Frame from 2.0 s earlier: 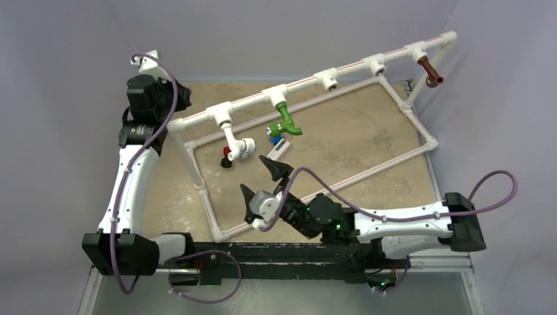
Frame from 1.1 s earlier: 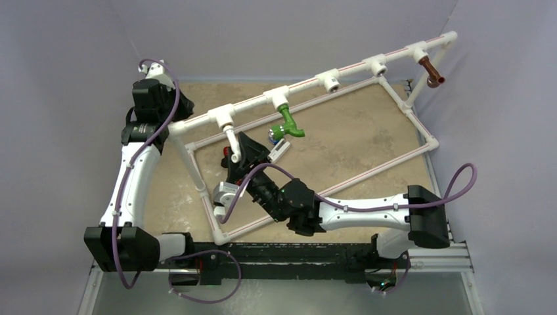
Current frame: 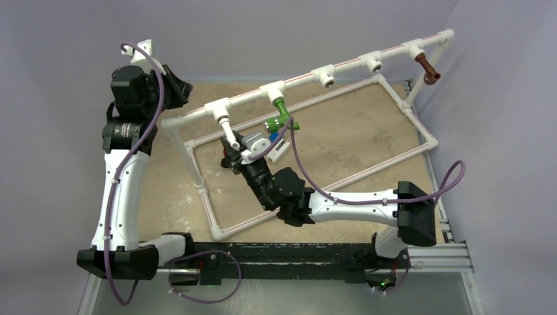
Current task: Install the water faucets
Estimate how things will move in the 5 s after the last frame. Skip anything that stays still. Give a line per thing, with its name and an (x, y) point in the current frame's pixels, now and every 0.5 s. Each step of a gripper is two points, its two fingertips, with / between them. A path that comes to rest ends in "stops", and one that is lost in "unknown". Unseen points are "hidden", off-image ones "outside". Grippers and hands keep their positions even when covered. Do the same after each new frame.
robot's right gripper: (223, 135)/(231, 130) (222, 133)/(227, 133) (222, 132)/(226, 134) (223, 133)/(226, 135) (225, 136)/(225, 139) (228, 132)/(218, 142) (238, 141)/(232, 150) (241, 165)/(256, 154) (235, 174)/(257, 144) (230, 163)/(242, 143) (217, 152)/(224, 138)

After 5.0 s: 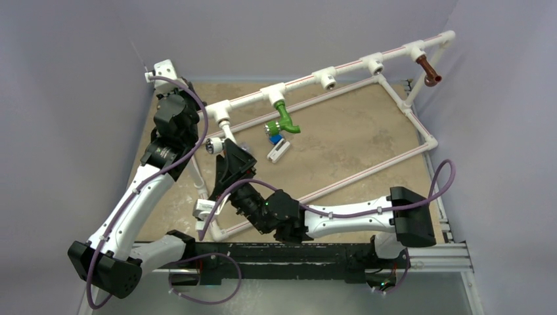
white plastic faucet: (224, 144) (225, 140) (226, 136) (235, 135) (236, 139) stops
robot's right gripper: (218, 154)/(225, 140) (221, 141)/(222, 139) (226, 138)/(231, 135) (232, 136)/(237, 137) (236, 141)/(235, 144) (230, 144)/(227, 152) (231, 153)/(233, 162) (235, 176)/(253, 162) (239, 177)/(255, 154) (230, 157)/(238, 142) (229, 142)/(232, 135)

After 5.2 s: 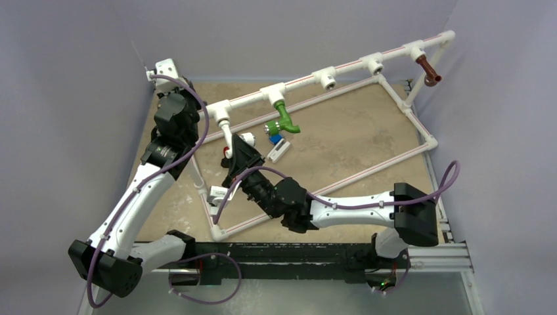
white plastic faucet: (237, 140) (234, 141) (227, 144) stops
robot's right gripper: (230, 139)/(231, 137) (228, 139)/(233, 135) (223, 141)/(230, 140) (223, 140)/(225, 141) (235, 139)/(232, 146) (248, 147)/(247, 151) (235, 154)/(252, 139) (235, 167)/(249, 136) (251, 150)/(248, 134) (238, 151)/(228, 142) (225, 147)/(219, 143)

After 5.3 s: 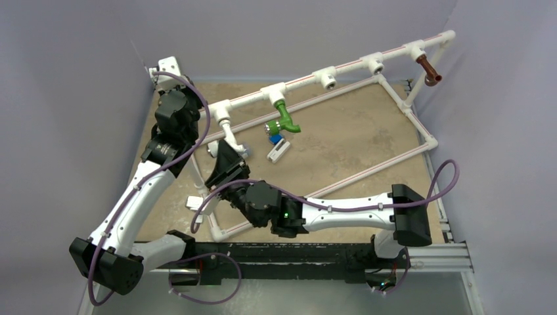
white plastic faucet: (225, 144) (231, 138) (237, 138) stops
robot's right gripper: (223, 145)/(220, 140) (219, 144)/(228, 137) (236, 144)/(238, 144) (241, 150)/(240, 152) (255, 153)/(259, 150) (245, 165)/(261, 142) (241, 161)/(250, 139) (241, 157)/(235, 146) (234, 143)/(228, 134) (231, 137)/(230, 133) (227, 139)/(232, 133)

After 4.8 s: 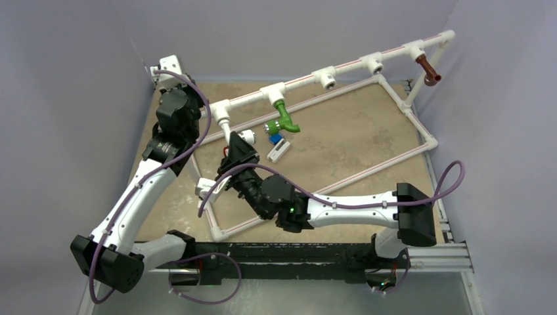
robot's right gripper: (230, 137)/(231, 132) (222, 142)/(233, 133) (238, 131)/(238, 131) (241, 134)/(254, 125) (215, 164)/(236, 137) (216, 155)/(231, 135) (222, 135)/(226, 131) (222, 135)/(228, 129) (219, 137)/(229, 130) (221, 142)/(251, 123) (269, 141)/(303, 124)

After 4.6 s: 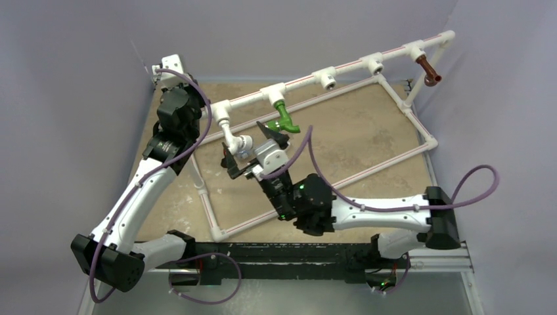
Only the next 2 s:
robot's left gripper: (196, 82)/(198, 82) (200, 80)/(202, 80) (206, 55)/(211, 55) (202, 82)/(219, 90) (215, 147)/(226, 160)
robot's right gripper: (224, 141)/(256, 121) (274, 146)/(306, 130) (293, 174)/(319, 167) (329, 141)/(356, 142) (359, 138)/(383, 145)

